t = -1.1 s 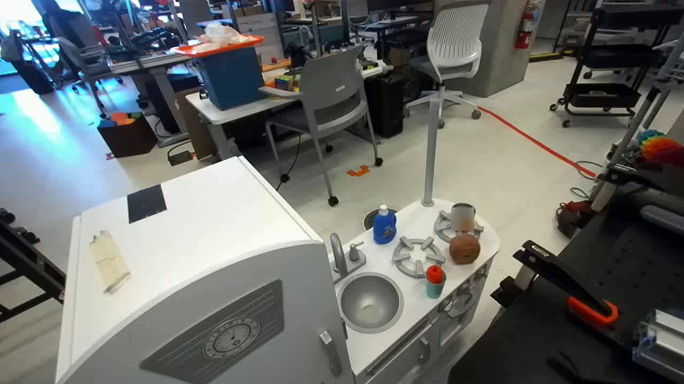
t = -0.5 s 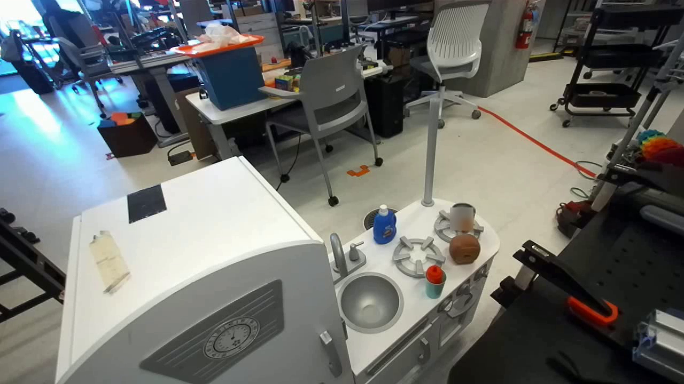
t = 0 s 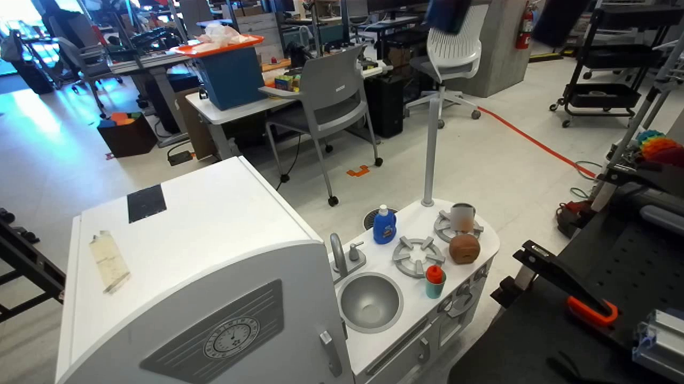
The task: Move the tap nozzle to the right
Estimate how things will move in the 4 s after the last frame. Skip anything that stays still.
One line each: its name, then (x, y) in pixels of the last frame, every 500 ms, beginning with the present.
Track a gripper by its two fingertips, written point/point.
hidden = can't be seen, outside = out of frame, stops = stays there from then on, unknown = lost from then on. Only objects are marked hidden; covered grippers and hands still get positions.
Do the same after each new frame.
gripper: (542, 40)/(448, 28) (421, 123)/(351, 125) (410, 157)/(360, 163) (380, 230)/(337, 237) (381, 259)/(345, 269) (389, 264)/(355, 277) (406, 247)/(375, 261) (420, 208)/(390, 222) (421, 215)/(387, 233)

